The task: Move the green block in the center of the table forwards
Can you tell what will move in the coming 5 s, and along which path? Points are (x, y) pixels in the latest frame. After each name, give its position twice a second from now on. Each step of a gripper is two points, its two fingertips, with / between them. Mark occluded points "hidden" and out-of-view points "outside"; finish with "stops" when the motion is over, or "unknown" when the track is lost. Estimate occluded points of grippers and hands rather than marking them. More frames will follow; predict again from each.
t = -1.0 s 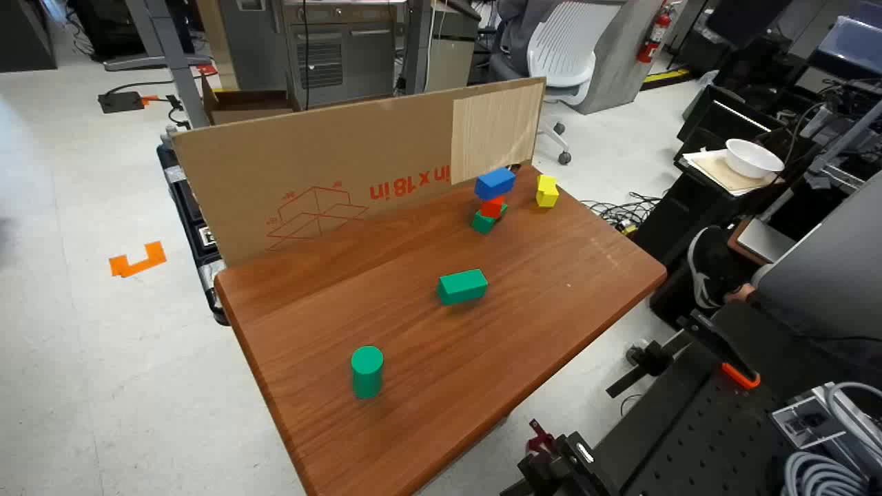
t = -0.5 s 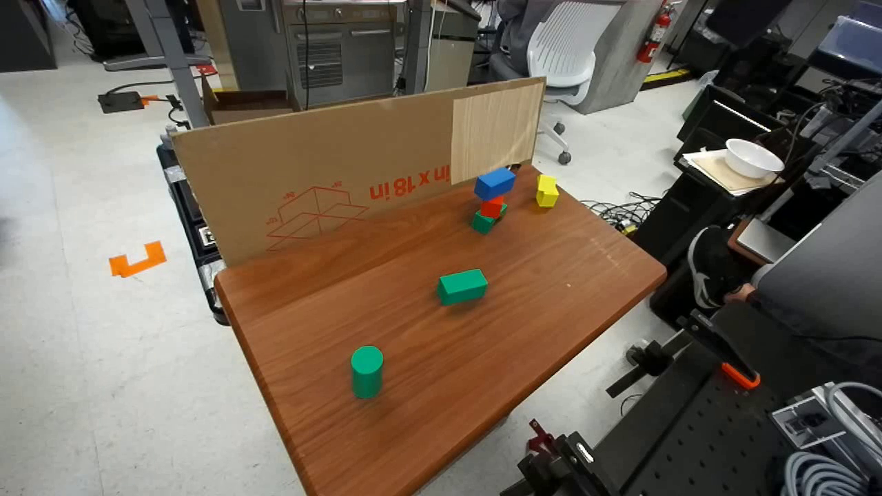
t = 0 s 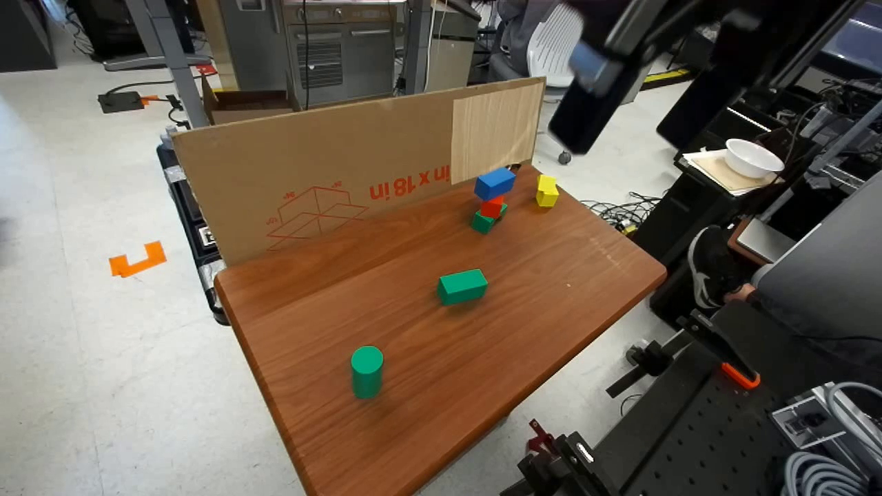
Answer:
green rectangular block: (463, 287) (463, 287) (463, 287) (463, 287) (463, 287) (463, 287) (463, 287) (461, 286) (452, 263) (451, 178) (501, 111)
gripper: (671, 138)/(574, 140) (606, 231)/(517, 251) (570, 262)/(495, 282) (532, 269)/(465, 287) (503, 275)/(442, 293) (484, 258)/(422, 276) (483, 271)/(424, 289) (483, 280)/(426, 299) (471, 273)/(429, 286) (474, 171)/(425, 179) (527, 112)/(475, 117)

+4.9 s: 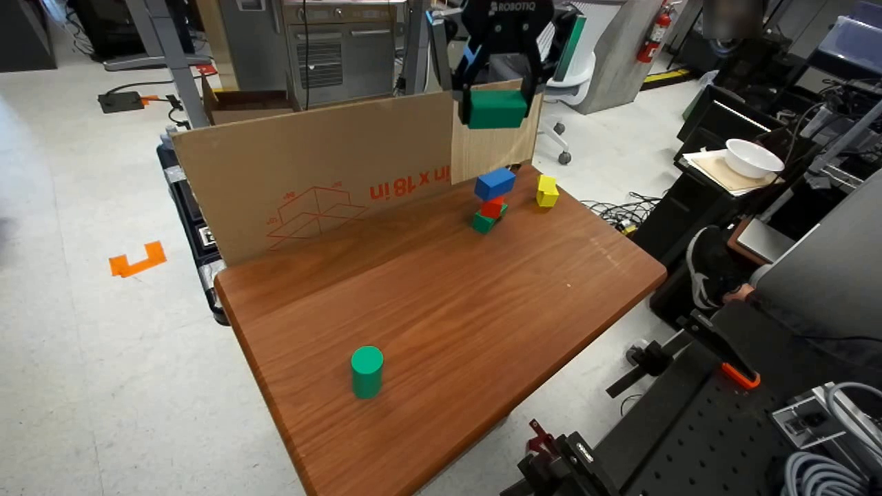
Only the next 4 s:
green rectangular block: (496, 109) (530, 122) (549, 169) (559, 231) (537, 278) (499, 292) (477, 298) stops
gripper: (521, 112)/(469, 117) (556, 125)/(505, 128) (574, 167)/(522, 168) (592, 241)/(541, 234) (567, 299)/(523, 285) (521, 300)/(482, 285) (498, 308)/(454, 292) (486, 288)/(430, 269) (508, 189)/(435, 167)

